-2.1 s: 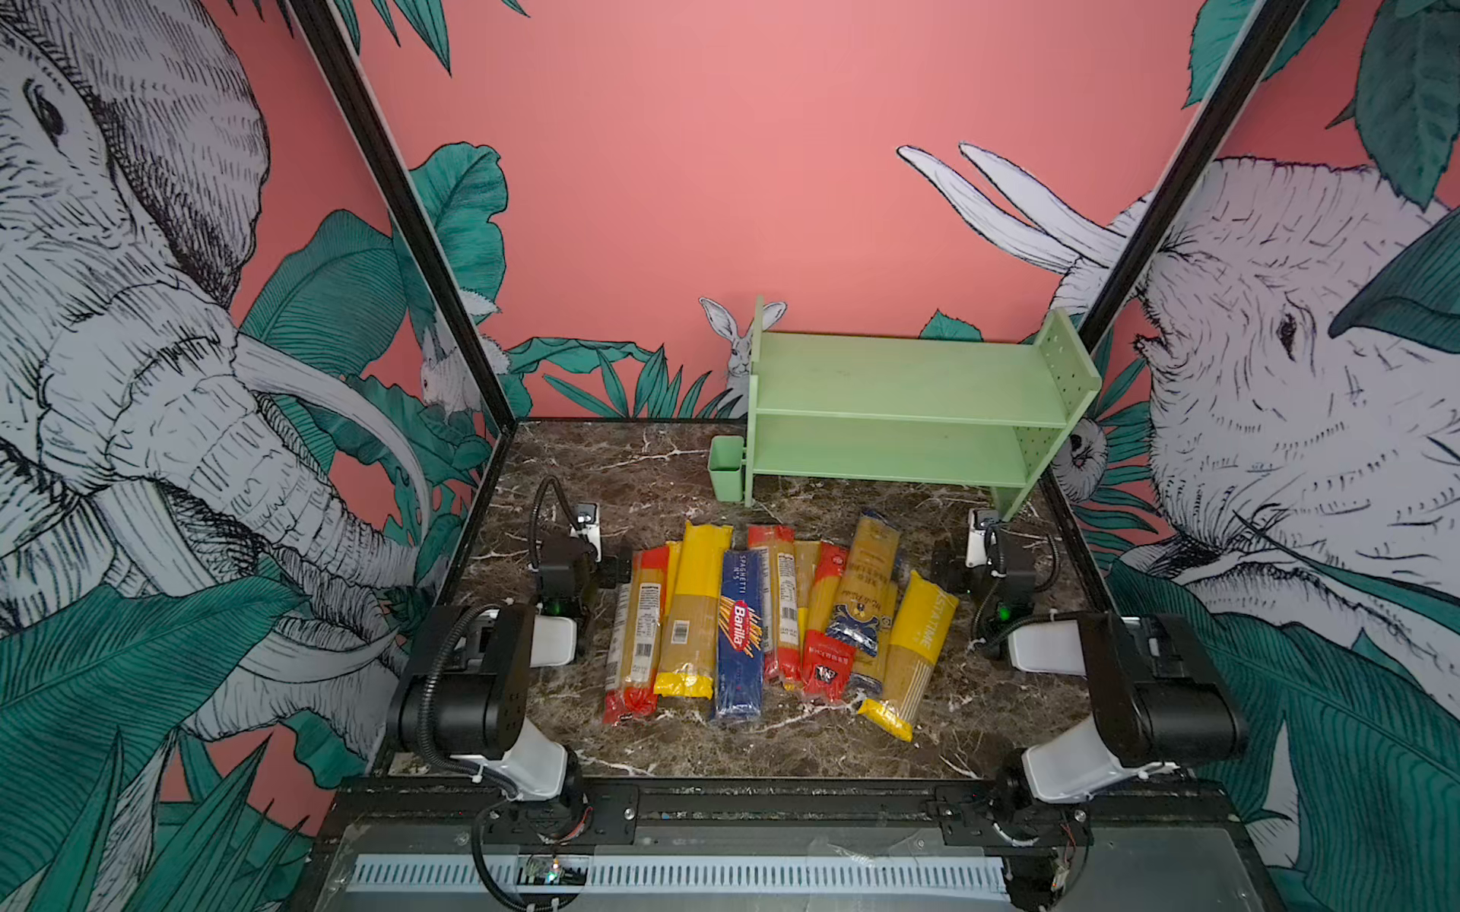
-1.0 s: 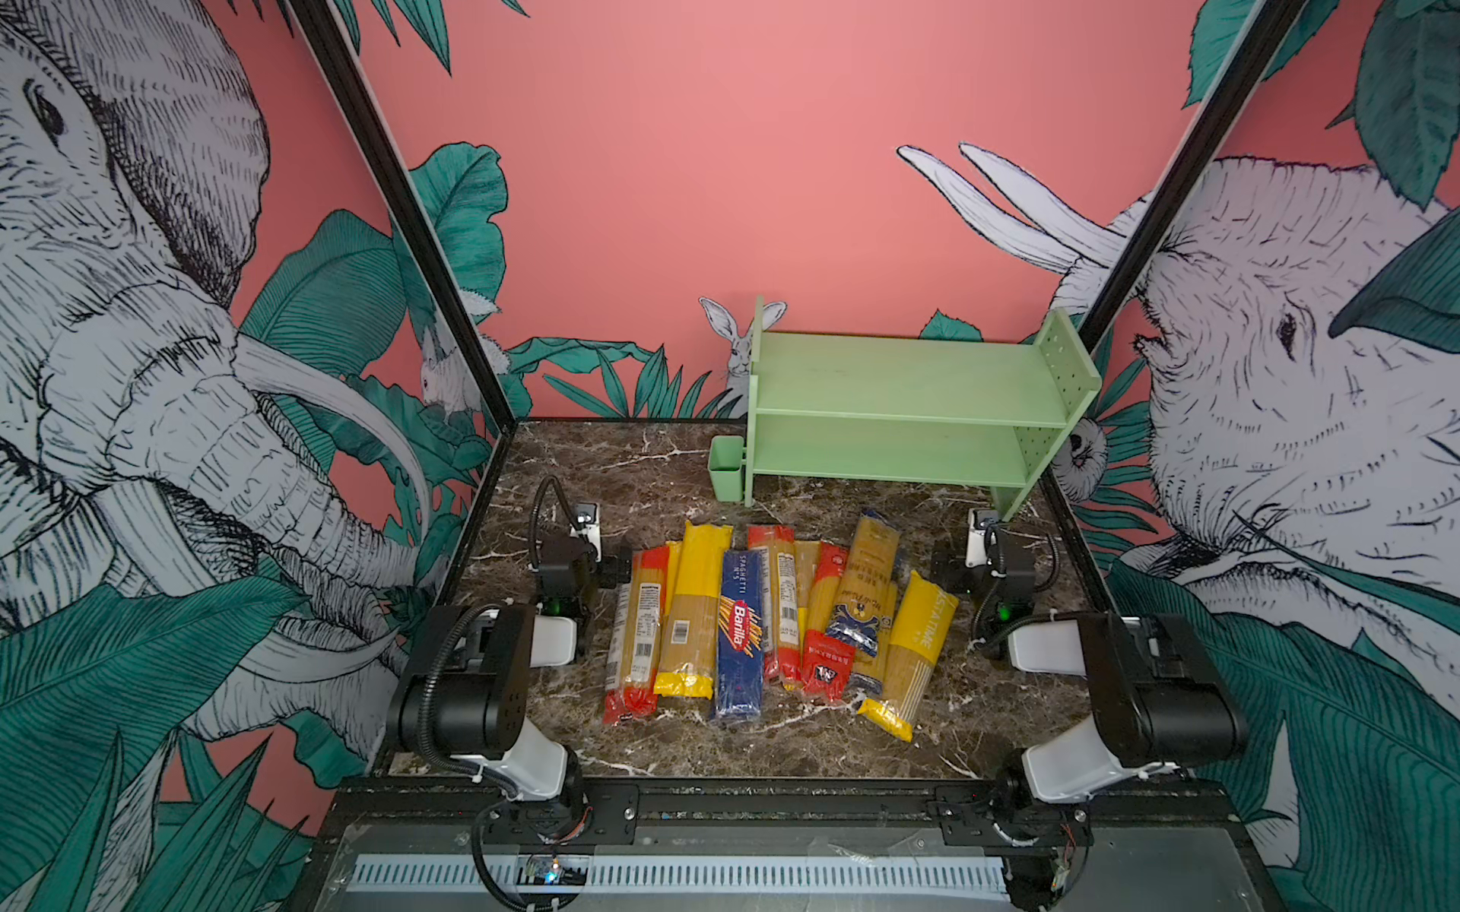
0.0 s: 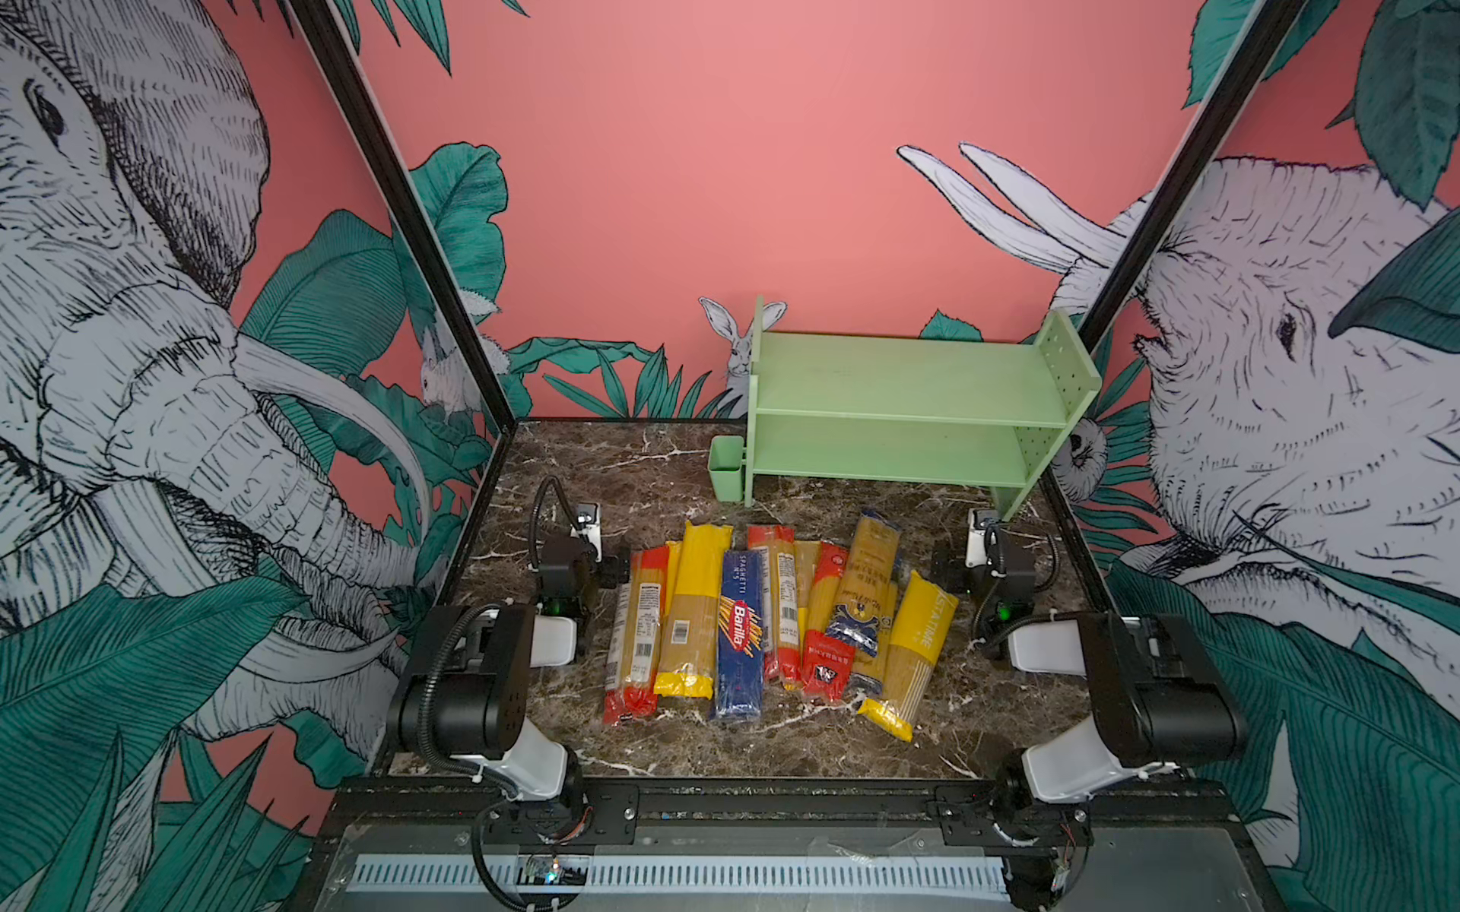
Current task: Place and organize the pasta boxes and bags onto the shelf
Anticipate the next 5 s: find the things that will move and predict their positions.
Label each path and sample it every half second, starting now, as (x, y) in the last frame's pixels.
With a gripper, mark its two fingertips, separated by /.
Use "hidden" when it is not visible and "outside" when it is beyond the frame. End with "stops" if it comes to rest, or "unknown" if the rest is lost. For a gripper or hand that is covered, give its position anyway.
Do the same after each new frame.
yellow spaghetti bag with navy end: (865, 584) (865, 584) (865, 584) (865, 584) (862, 582) (862, 584) (864, 584) (872, 587) (890, 601) (911, 595) (907, 528)
robot's left gripper: (570, 534)/(621, 539) (571, 472)/(631, 480) (628, 487)/(688, 505) (637, 504)/(700, 528) (728, 540)/(782, 580) (733, 497)/(791, 536) (708, 474)/(772, 509) (707, 474)/(769, 507) (731, 461)/(790, 493) (746, 448)/(805, 481) (721, 430)/(784, 462)
robot's right gripper: (935, 544)/(989, 543) (943, 486)/(1005, 492) (887, 578)/(946, 585) (868, 607)/(928, 617) (865, 620)/(923, 626) (826, 598)/(882, 604) (834, 612)/(891, 620) (848, 620)/(878, 627) (874, 640)/(896, 645) (898, 643)/(920, 647) (906, 579)/(928, 580)

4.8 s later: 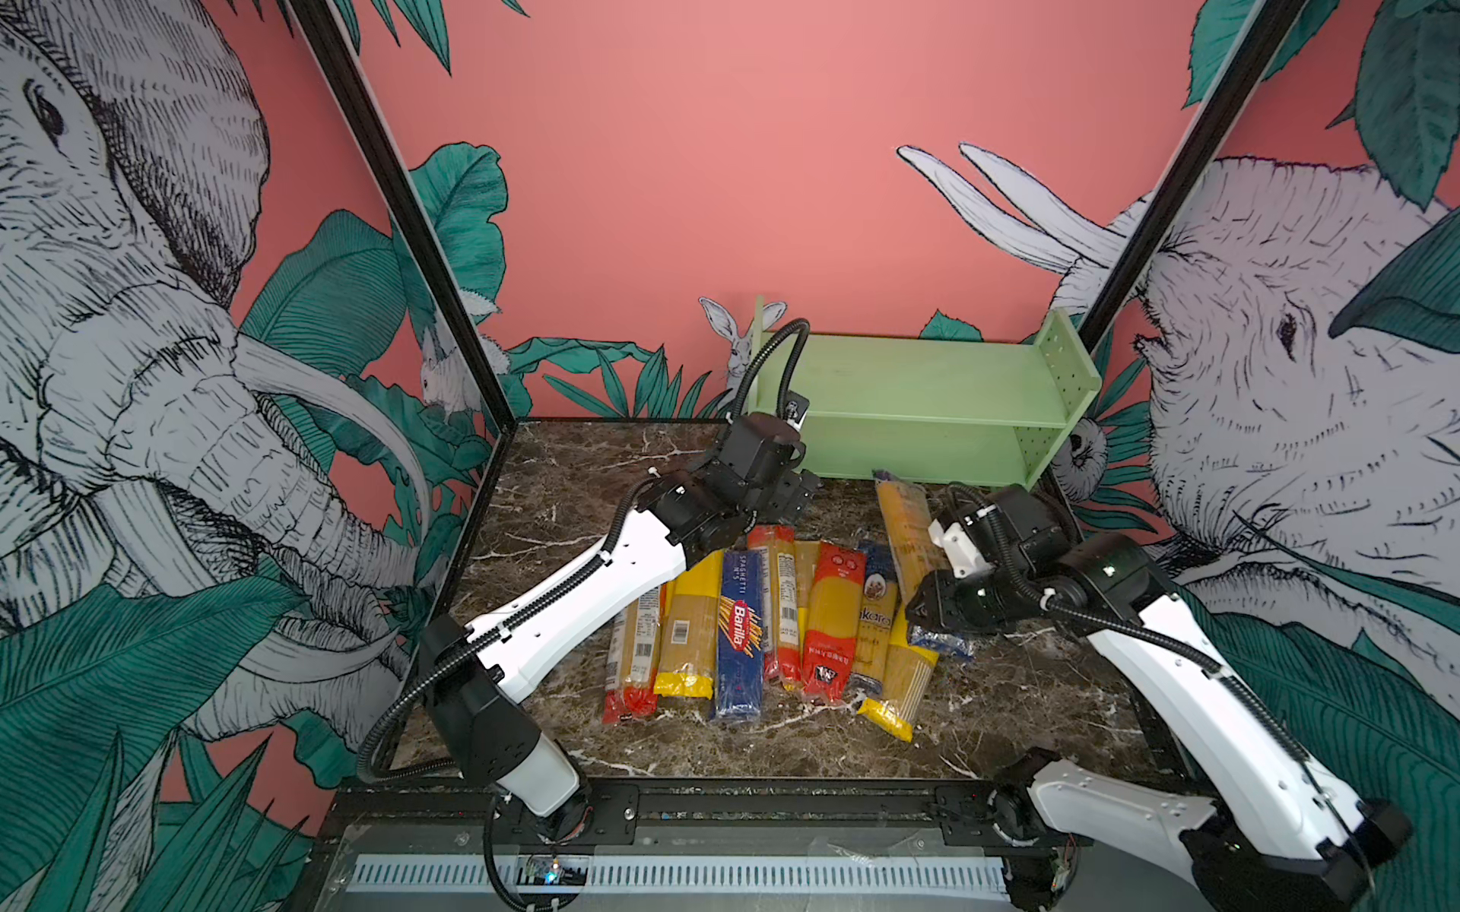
yellow spaghetti bag with navy end: (922, 563) (879, 457) (842, 393) (809, 340) (796, 344) (782, 360) stops
robot's left gripper: (739, 438)/(799, 471) (656, 413)/(728, 441) (624, 444)/(696, 473) (602, 459)/(677, 481) (597, 457)/(673, 477) (598, 456)/(673, 476) (615, 455)/(688, 476) (672, 475)/(737, 492) (675, 506)/(741, 529) (579, 593)/(648, 604) (549, 622)/(618, 630)
robot's right gripper: (908, 614)/(931, 616) (874, 510)/(896, 509) (817, 420)/(838, 421) (795, 389)/(814, 391) (774, 383)/(792, 388) (762, 378)/(795, 389) (786, 375)/(832, 383) (854, 497)/(908, 498) (836, 598)/(888, 596) (773, 647)/(826, 640) (707, 678)/(762, 666)

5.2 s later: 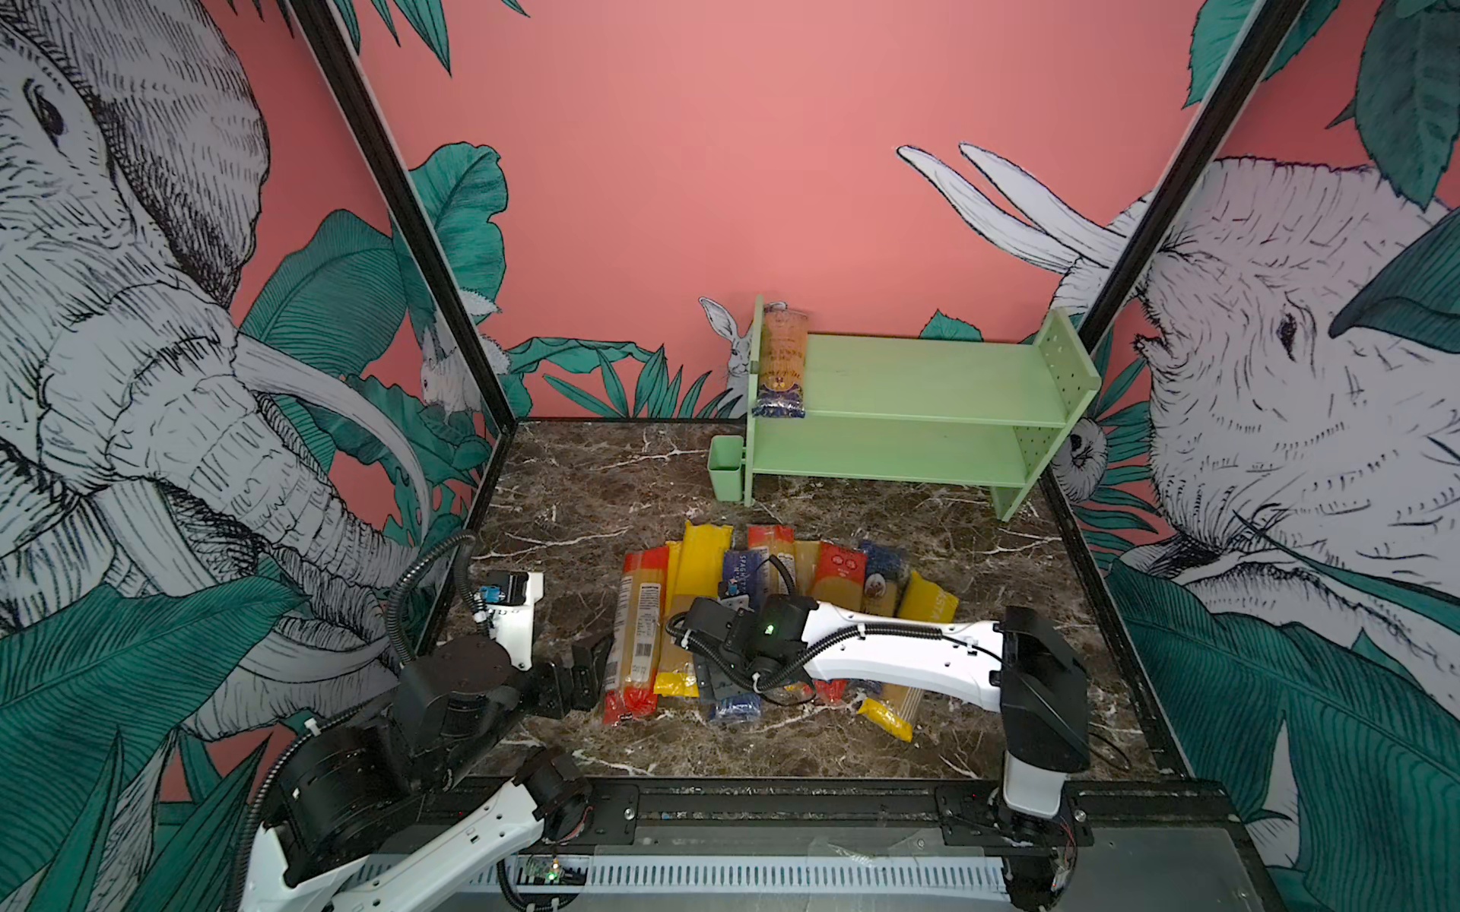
blue Barilla pasta pack: (739, 634) (739, 633) (745, 633) (757, 635) (807, 597) (920, 485) (897, 391) (863, 360) (850, 361) (833, 365) (833, 365)
robot's left gripper: (545, 626)/(614, 635) (535, 629)/(606, 640) (527, 628)/(598, 639) (529, 617)/(602, 630) (558, 591)/(631, 608) (642, 520)/(712, 544) (707, 452)/(775, 484) (692, 443)/(764, 468) (670, 446)/(744, 466) (652, 456)/(727, 475) (632, 469)/(709, 488)
robot's right gripper: (708, 681)/(764, 669) (711, 689)/(761, 679) (730, 689)/(751, 687) (742, 698)/(763, 697) (792, 669)/(812, 668) (915, 548)/(935, 553) (873, 433)/(893, 440) (848, 405)/(864, 412) (835, 395)/(850, 403) (821, 374)/(848, 388) (836, 383)/(868, 396)

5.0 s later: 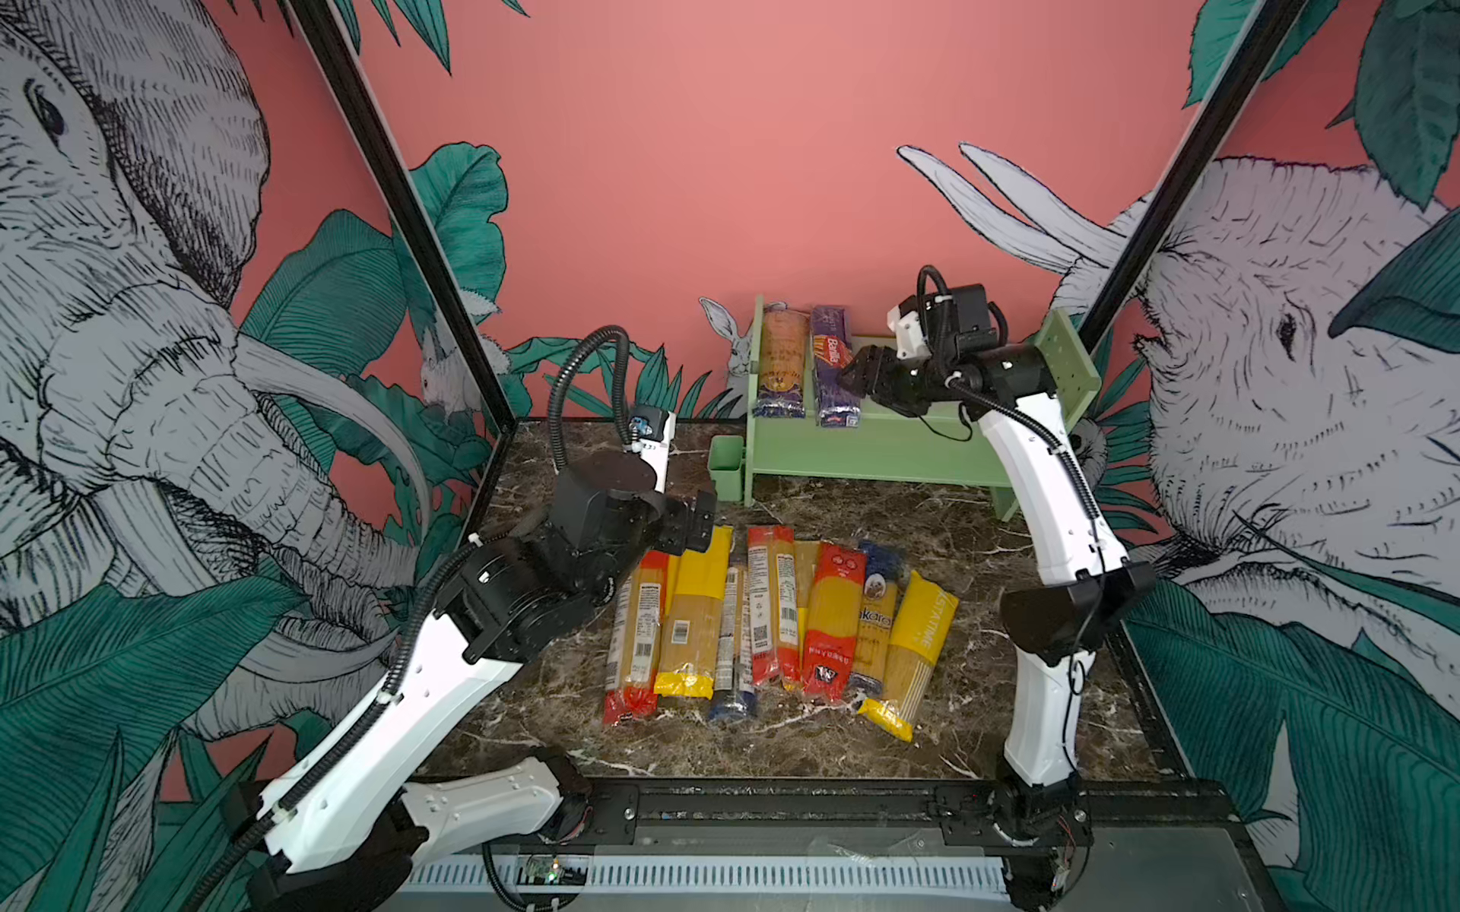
robot's left gripper: (634, 467)/(711, 486) (601, 497)/(679, 518) (585, 496)/(665, 514) (589, 494)/(668, 514) (607, 527)/(679, 554) (602, 591)/(665, 615) (577, 618)/(641, 641) (573, 609)/(639, 632) (575, 605)/(641, 629) (572, 601)/(638, 624) (575, 593)/(643, 618)
robot's right gripper: (835, 380)/(867, 394) (820, 393)/(854, 404) (804, 383)/(838, 394) (828, 386)/(868, 397) (830, 545)/(881, 547) (791, 639)/(842, 639) (795, 663)/(846, 663) (793, 665)/(842, 665) (812, 666)/(861, 668) (808, 666)/(845, 666) (831, 672)/(846, 674)

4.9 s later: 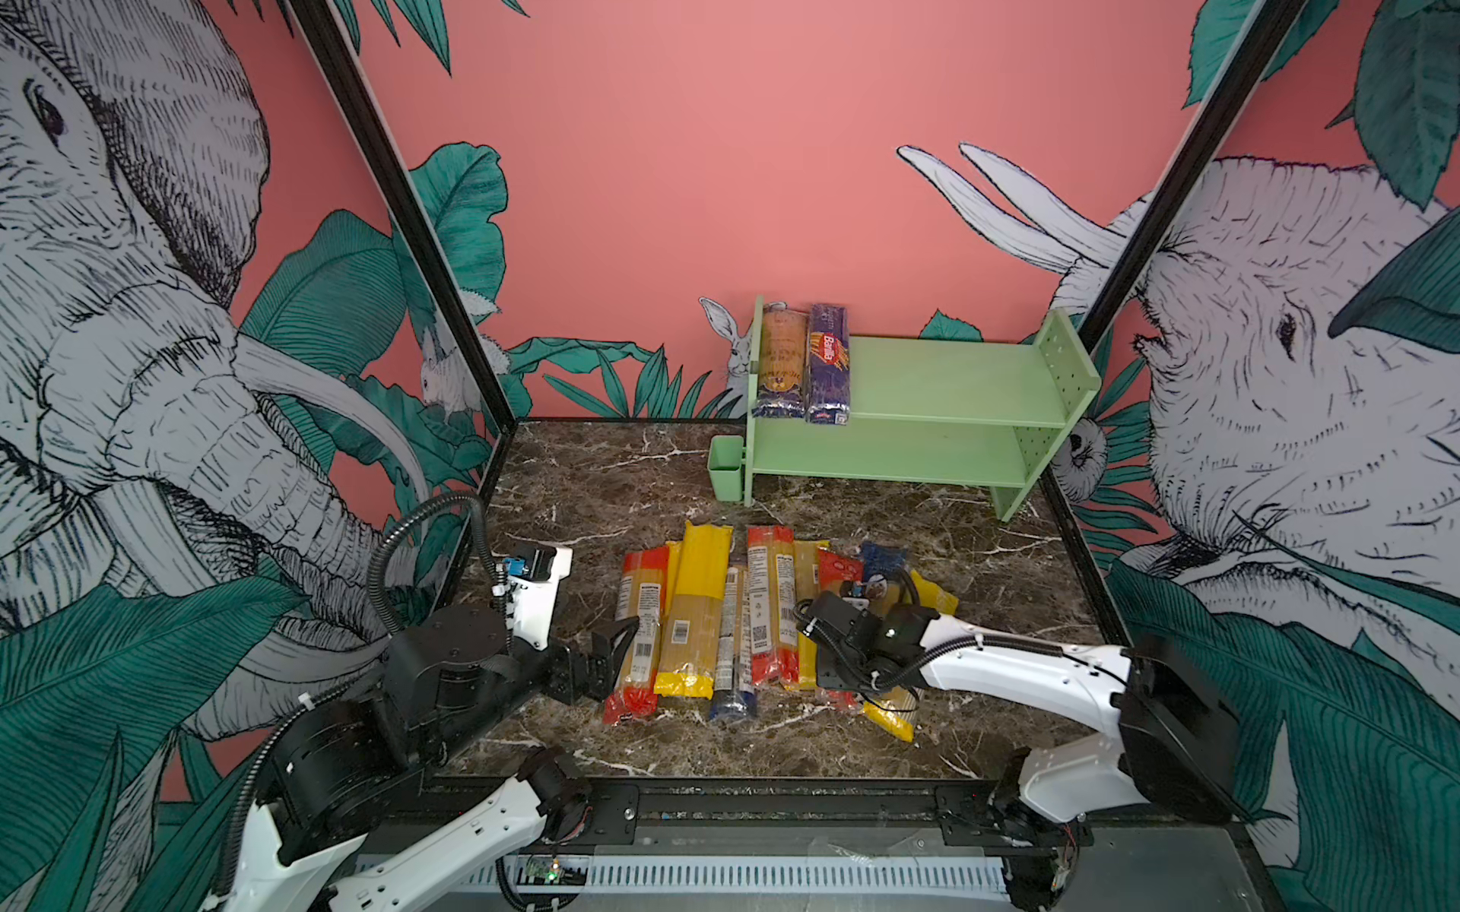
red and yellow spaghetti bag: (839, 625) (865, 622) (933, 559) (956, 457) (912, 398) (878, 364) stops
robot's left gripper: (571, 596)/(639, 621) (618, 565)/(685, 592) (659, 524)/(725, 556) (712, 478)/(776, 514) (704, 444)/(771, 477) (694, 436)/(764, 464) (661, 446)/(735, 469) (645, 491)/(716, 514) (684, 553)/(744, 581) (668, 583)/(725, 615) (668, 580)/(727, 611)
robot's right gripper: (829, 670)/(844, 671) (859, 665)/(870, 667) (932, 627)/(943, 629) (934, 480)/(946, 482) (886, 383)/(895, 386) (869, 394)/(877, 397) (865, 374)/(907, 387) (892, 502)/(945, 511) (869, 643)/(922, 650) (839, 648)/(889, 653) (842, 653)/(886, 661)

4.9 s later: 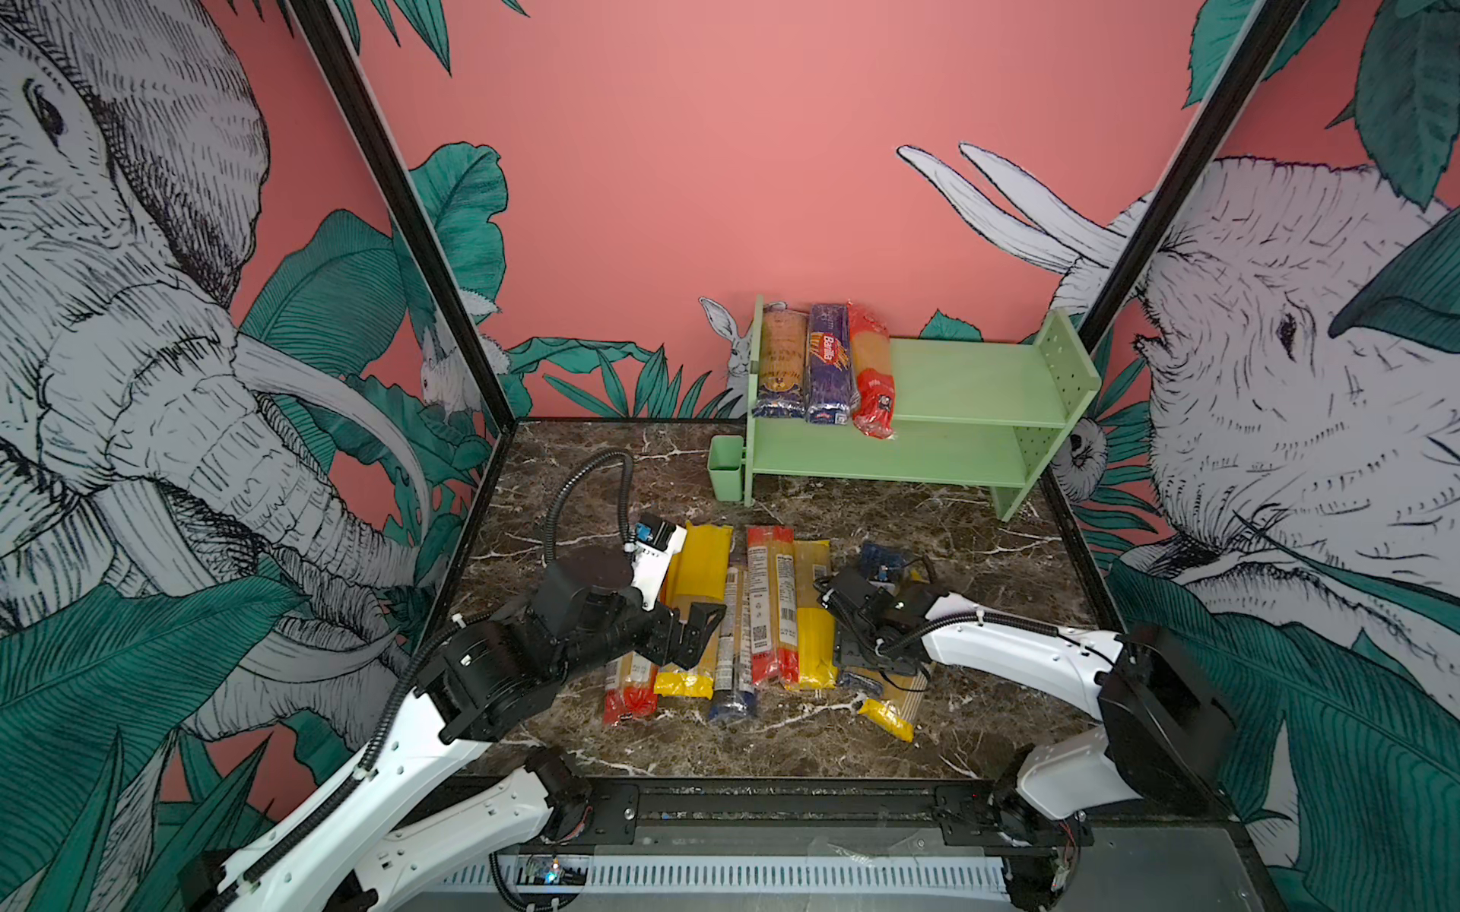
blue and yellow Ankara spaghetti bag: (871, 618) (869, 616) (875, 614) (897, 603) (945, 523) (965, 423) (941, 381) (927, 369) (918, 373) stops
robot's left gripper: (665, 580)/(724, 611) (672, 570)/(731, 605) (670, 567)/(729, 603) (676, 563)/(734, 599) (702, 544)/(760, 581) (751, 487)/(807, 528) (785, 428)/(844, 469) (822, 404)/(880, 443) (822, 409)/(880, 448) (801, 435)/(857, 475) (766, 499)/(820, 535)
robot's right gripper: (845, 650)/(891, 657) (837, 658)/(876, 664) (848, 663)/(864, 666) (868, 656)/(884, 661) (931, 596)/(949, 600) (933, 439)/(951, 444) (916, 401)/(931, 406) (905, 403)/(918, 408) (898, 383)/(937, 396) (932, 399)/(978, 413) (918, 501)/(968, 511)

